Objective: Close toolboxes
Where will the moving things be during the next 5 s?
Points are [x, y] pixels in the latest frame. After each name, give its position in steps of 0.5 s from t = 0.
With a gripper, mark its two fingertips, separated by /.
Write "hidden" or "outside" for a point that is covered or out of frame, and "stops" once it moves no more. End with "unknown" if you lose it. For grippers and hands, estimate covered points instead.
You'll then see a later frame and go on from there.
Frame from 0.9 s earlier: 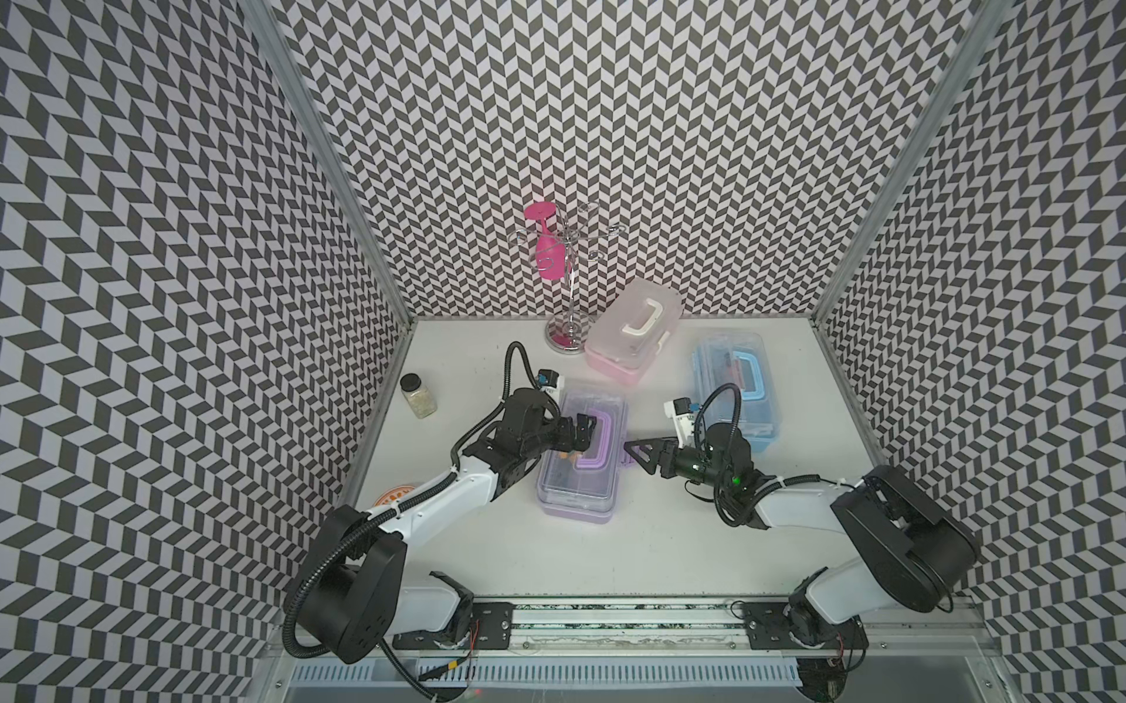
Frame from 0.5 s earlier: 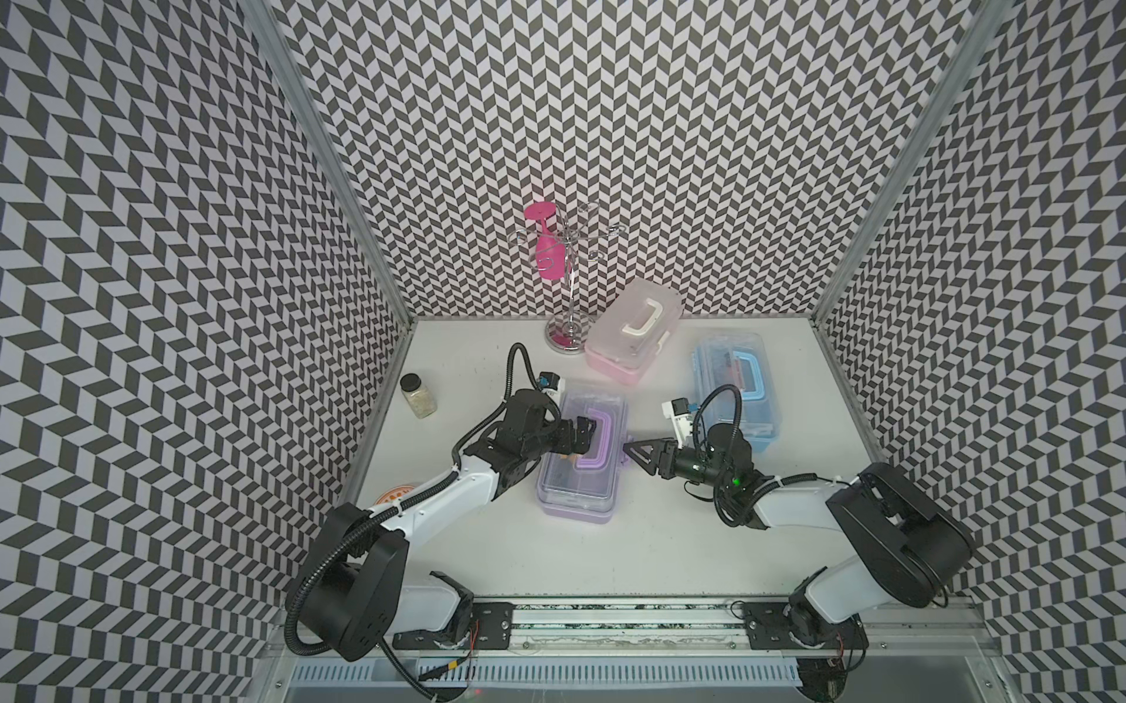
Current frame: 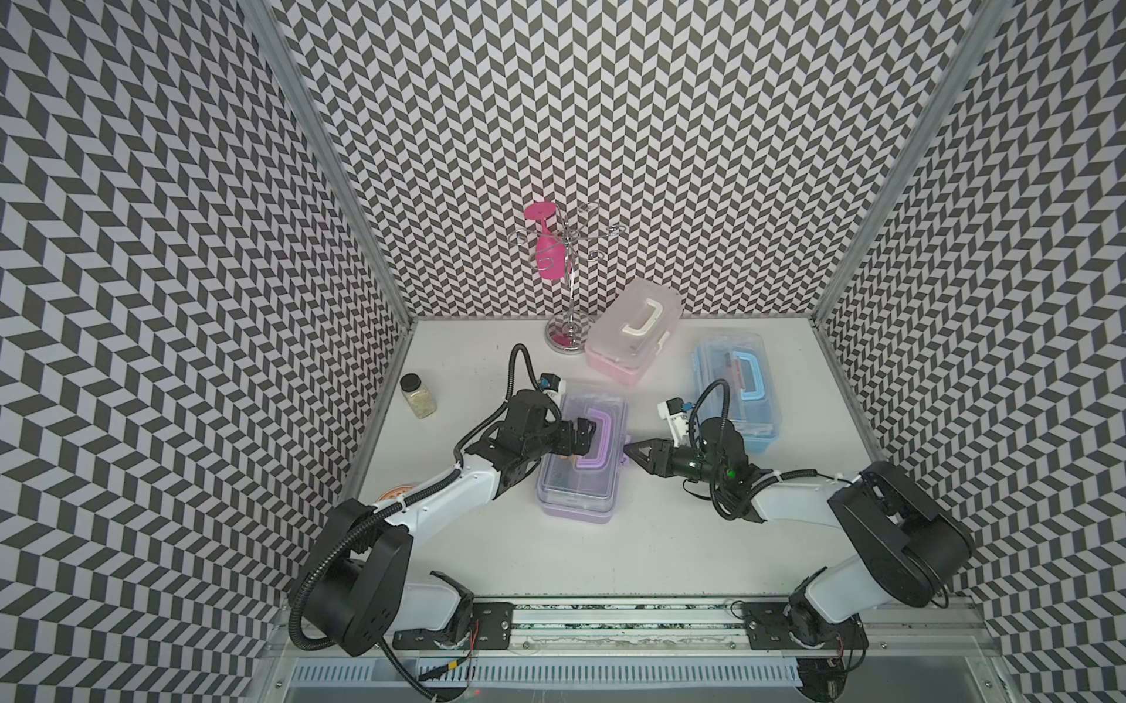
robot's right gripper: [625, 448]/[632, 448] [621, 441]/[629, 441] [620, 447]/[629, 447] [619, 448]/[629, 447] [631, 436]/[649, 435] [627, 458]/[647, 456] [619, 449]/[639, 446] [623, 452]/[643, 449] [625, 479]/[645, 474] [618, 484]/[638, 480] [616, 483]/[635, 480]

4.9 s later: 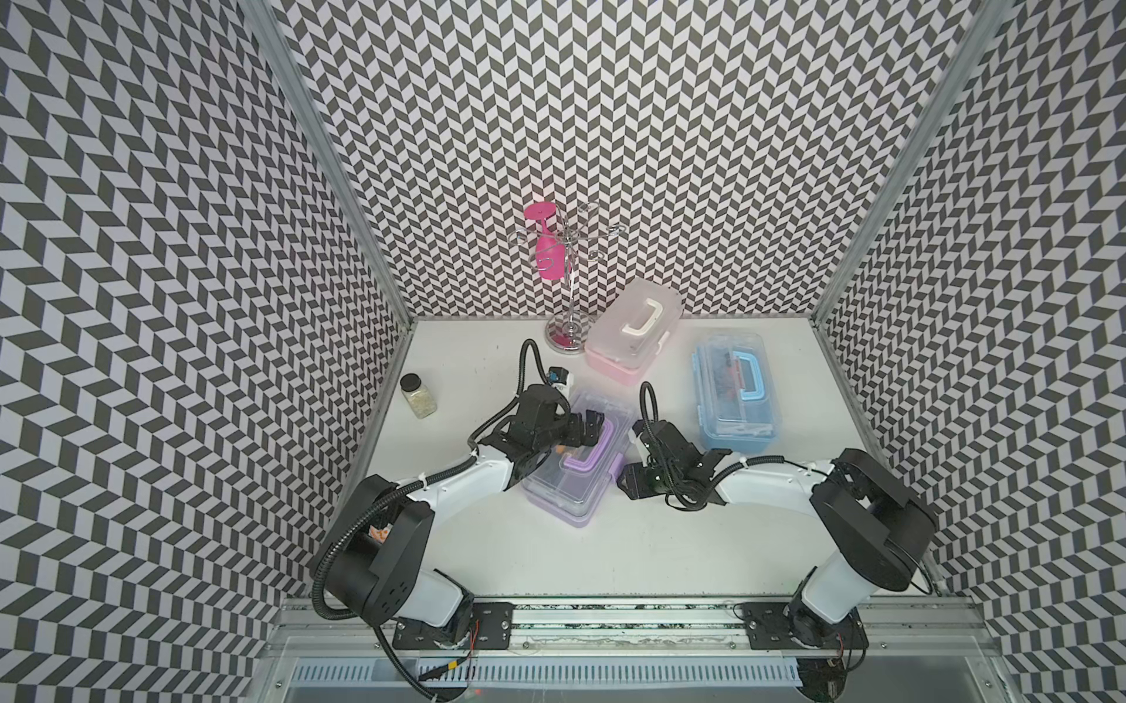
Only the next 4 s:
purple translucent toolbox: [582, 457] [585, 453] [604, 443] [613, 445] stops
blue translucent toolbox: [734, 387] [734, 387] [734, 387] [738, 385] [753, 381] [763, 376] [769, 372] stops
robot's left gripper: [566, 413]/[605, 418] [571, 409]/[609, 414] [591, 397]/[628, 403] [592, 398]/[631, 407] [504, 393]/[548, 389] [441, 418]/[487, 403] [431, 421]/[476, 408] [438, 420]/[482, 411] [436, 409]/[481, 399]
robot's right gripper: [616, 483]/[636, 479] [616, 476]/[636, 475] [640, 455]/[661, 456] [677, 431]/[703, 433] [705, 430]/[735, 434] [724, 408]/[758, 409] [740, 395]/[774, 395] [739, 400]/[784, 402] [739, 400]/[784, 401]

